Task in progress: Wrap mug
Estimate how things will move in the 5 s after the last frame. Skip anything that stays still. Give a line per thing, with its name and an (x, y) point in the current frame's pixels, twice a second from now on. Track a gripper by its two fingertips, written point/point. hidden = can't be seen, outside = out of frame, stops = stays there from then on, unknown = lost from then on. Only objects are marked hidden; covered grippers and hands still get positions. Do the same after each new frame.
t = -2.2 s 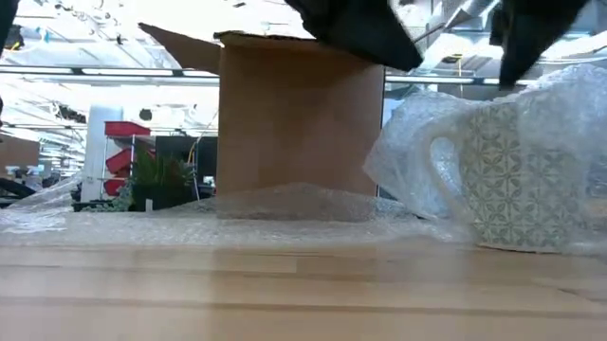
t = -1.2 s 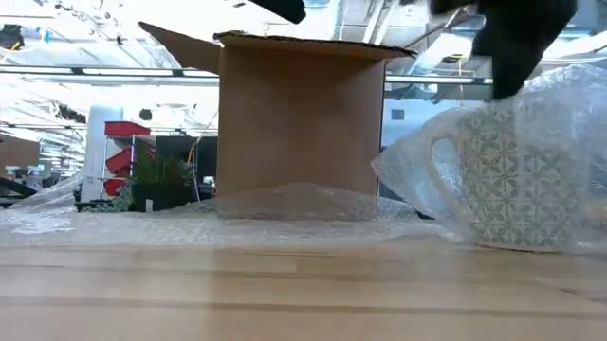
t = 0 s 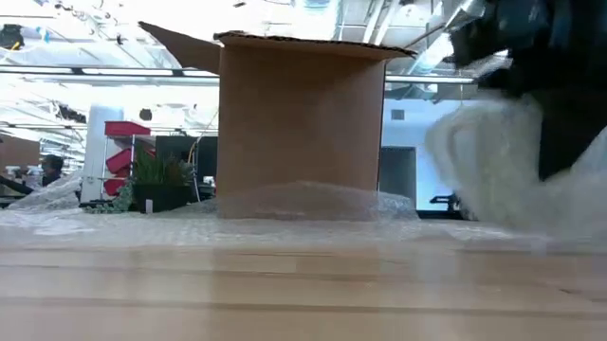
green patterned mug: (520, 165) (562, 39) hidden hidden hidden hidden hidden hidden hidden hidden hidden
crumpled bubble wrap: (524, 167) (555, 38) hidden hidden hidden hidden hidden hidden hidden hidden hidden
brown cardboard box: (299, 127) (299, 127) (299, 127) (299, 127) (299, 127) (299, 127) (299, 127) (301, 126) (316, 110) (320, 95) (334, 95)
large bubble wrap sheet: (261, 224) (261, 224) (261, 224) (261, 224) (261, 224) (261, 224) (261, 224) (267, 228) (286, 247) (306, 265) (313, 263)
left gripper: outside outside outside outside (296, 17)/(304, 7) (290, 23)/(300, 15) (285, 32)/(294, 26) (292, 57)/(283, 51) (289, 53)/(283, 45) outside outside

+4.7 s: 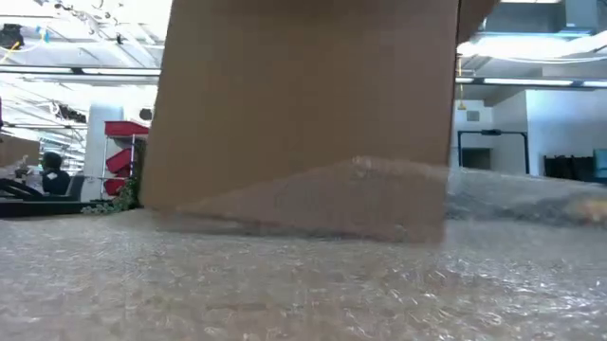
brown cardboard box: (303, 95) (355, 95) (367, 95) (364, 98) (369, 100) (376, 101) stops

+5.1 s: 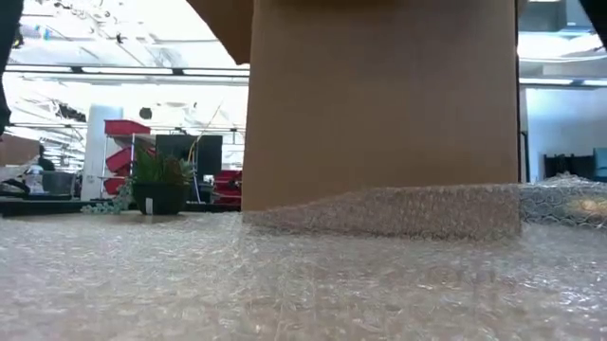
brown cardboard box: (380, 101) (336, 104) (332, 105) (332, 106) (337, 106) (366, 108) (393, 109) (389, 112) (377, 115) stops
large bubble wrap sheet: (309, 268) (305, 273) (304, 273) (303, 273) (303, 275) (303, 278) stops
left gripper: outside outside outside outside (211, 36)/(218, 30) (225, 51)/(233, 45) (239, 58)/(249, 51) outside outside outside outside

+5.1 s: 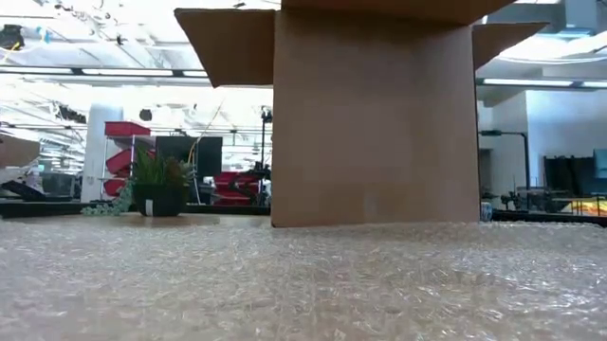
red and white mug: hidden hidden hidden hidden hidden hidden hidden (481, 97) (479, 92) (459, 80) (482, 96)

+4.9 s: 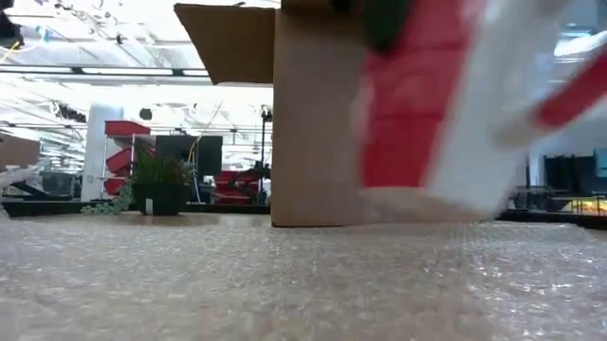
red and white mug: (470, 93) (557, 116) (522, 118) (433, 112) (434, 112) (436, 112) (447, 126) (463, 148) (487, 159) (511, 144) (471, 141)
left gripper: outside outside outside (140, 109)/(72, 113) (106, 97)/(45, 98) (73, 85)/(18, 83) (50, 79)/(28, 73) (32, 77)/(55, 65) (38, 133)/(86, 90) (93, 156)/(83, 143) (108, 141)/(86, 128)
right gripper: (381, 52)/(408, 50) (494, 113)/(520, 106) (459, 120)/(484, 115) (357, 102)/(381, 100) (357, 102)/(381, 100) (357, 101)/(381, 100) (368, 119)/(393, 115) (385, 144)/(410, 139) (412, 160)/(435, 153) (428, 143)/(453, 137) (383, 136)/(409, 131)

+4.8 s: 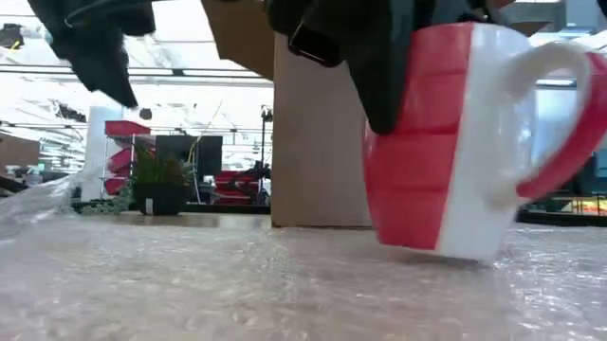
brown cardboard box: (375, 116) (375, 116) (375, 116) (375, 116) (375, 116) (375, 116) (375, 116) (375, 116) (376, 116) (378, 105) (378, 103)
red and white mug: (472, 138) (471, 144) (466, 126) (418, 108) (360, 127) (303, 143) stops
left gripper: (133, 107)/(95, 91) (81, 180)/(75, 171) (106, 212)/(116, 206) (151, 115)/(106, 123) (127, 68)/(77, 94) (120, 62)/(72, 91) (120, 62)/(72, 91) (121, 64)/(70, 92) (121, 66)/(68, 93) stops
right gripper: (382, 134)/(408, 129) (385, 139)/(410, 134) (380, 119)/(405, 114) (329, 92)/(354, 90) (278, 83)/(305, 86) (275, 47)/(356, 55) outside outside outside (350, 34)/(356, 27) (355, 38)/(362, 32)

